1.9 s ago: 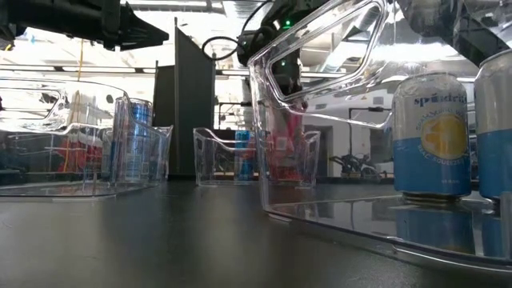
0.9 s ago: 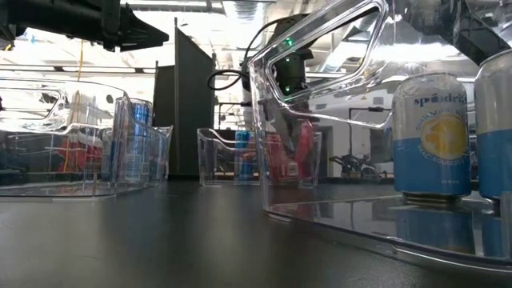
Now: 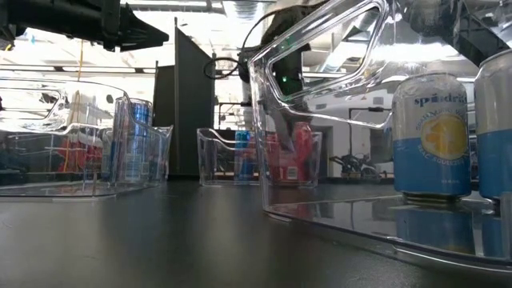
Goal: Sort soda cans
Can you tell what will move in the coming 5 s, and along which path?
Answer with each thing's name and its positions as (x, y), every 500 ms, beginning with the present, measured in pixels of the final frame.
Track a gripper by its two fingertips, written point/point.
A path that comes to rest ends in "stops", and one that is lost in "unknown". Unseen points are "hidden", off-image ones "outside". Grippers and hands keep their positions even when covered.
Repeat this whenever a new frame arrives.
red Coca-Cola can: (266, 154) (266, 154) (266, 154) (266, 154) (266, 154) (266, 154) (266, 154) (265, 149) (259, 127) (254, 106) (257, 140)
right gripper: (288, 151)/(302, 144) (286, 128)/(307, 118) (284, 108)/(307, 94) (284, 94)/(306, 78) (283, 101)/(298, 95) (274, 117)/(290, 112) (265, 134)/(282, 130) (256, 142)/(275, 140) (251, 118)/(270, 119) (245, 94)/(266, 98) (246, 130)/(268, 131)

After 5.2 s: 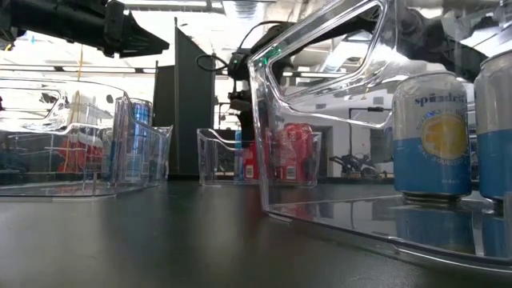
right gripper: (246, 144)/(269, 144) (246, 144)/(270, 144) (245, 128)/(272, 126) (239, 112)/(271, 112) (232, 95)/(270, 97) (230, 97)/(264, 101) (227, 115)/(247, 123) (227, 130)/(249, 133) (224, 124)/(245, 128) (221, 119)/(241, 122) (236, 126)/(256, 130)

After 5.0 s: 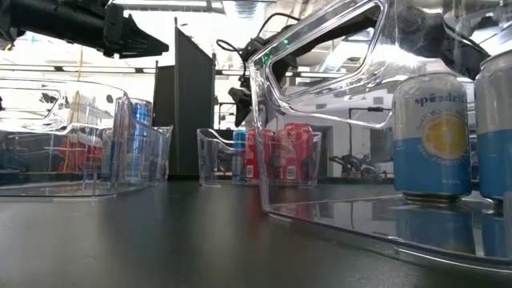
blue Red Bull can: (242, 156) (242, 156) (242, 156) (242, 156) (242, 156) (242, 156) (242, 156) (241, 155) (238, 155) (233, 134) (227, 108)
right gripper: (236, 126)/(256, 130) (232, 126)/(254, 129) (233, 127)/(254, 130) (230, 135)/(252, 138) (231, 138)/(252, 140) (232, 138)/(252, 140) (234, 139)/(250, 141) (233, 139)/(248, 140) (230, 138)/(246, 139) (226, 117)/(242, 118) (222, 90)/(238, 92)

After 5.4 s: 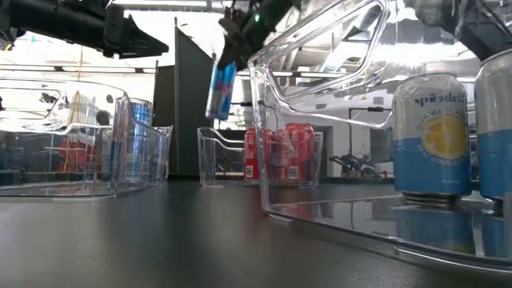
blue Red Bull can: (222, 88) (204, 48) (173, 18) (147, 56) (137, 93) (132, 105) (132, 132) (132, 138) stops
left gripper: (169, 48)/(162, 54) (162, 38)/(154, 46) (150, 34)/(144, 43) (137, 24)/(134, 37) (134, 20)/(134, 34) (134, 21)/(134, 34) (134, 21)/(134, 35) (134, 22)/(134, 35) (134, 22)/(134, 35) (133, 20)/(136, 35) (147, 15)/(150, 31)
right gripper: (218, 69)/(235, 70) (204, 19)/(224, 26) (176, 0)/(198, 0) (149, 17)/(171, 33) (137, 57)/(162, 70) (131, 70)/(158, 82) (128, 93)/(156, 102) (128, 98)/(155, 106) (120, 90)/(154, 103) (132, 50)/(153, 67) outside

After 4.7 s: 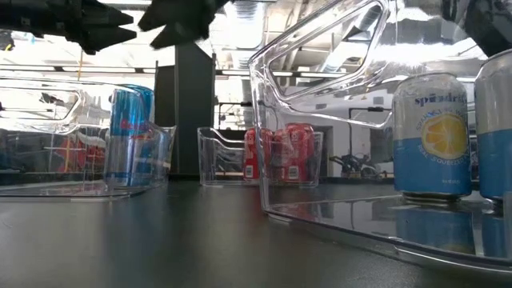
left gripper: (133, 19)/(137, 34) (160, 12)/(162, 27) (149, 0)/(156, 11) outside outside outside outside outside outside outside outside
right gripper: (140, 28)/(152, 46) outside (239, 13)/(246, 17) (261, 17)/(261, 30) (263, 28)/(261, 41) (263, 26)/(261, 39) (263, 24)/(261, 38) (263, 23)/(260, 37) stops

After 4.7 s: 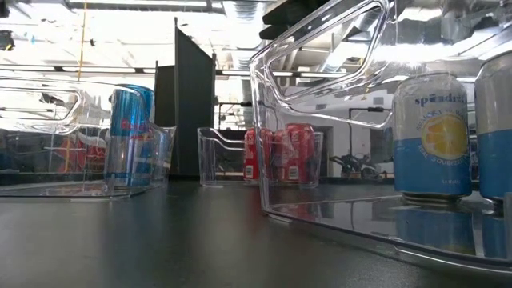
red Coca-Cola can: hidden (93, 26) (152, 50) (207, 66) (238, 90) (256, 110) (261, 120) (265, 138) stops
left gripper: outside (83, 37)/(97, 11) (147, 50)/(155, 33) (206, 65)/(211, 50) (237, 90)/(242, 75) (250, 110)/(264, 99) (251, 125)/(270, 114) (255, 146)/(271, 134) (254, 149)/(272, 138) stops
right gripper: (263, 20)/(260, 35) (263, 20)/(260, 35) (266, 24)/(263, 40) (290, 9)/(284, 25) (318, 0)/(313, 2) outside outside outside outside outside outside

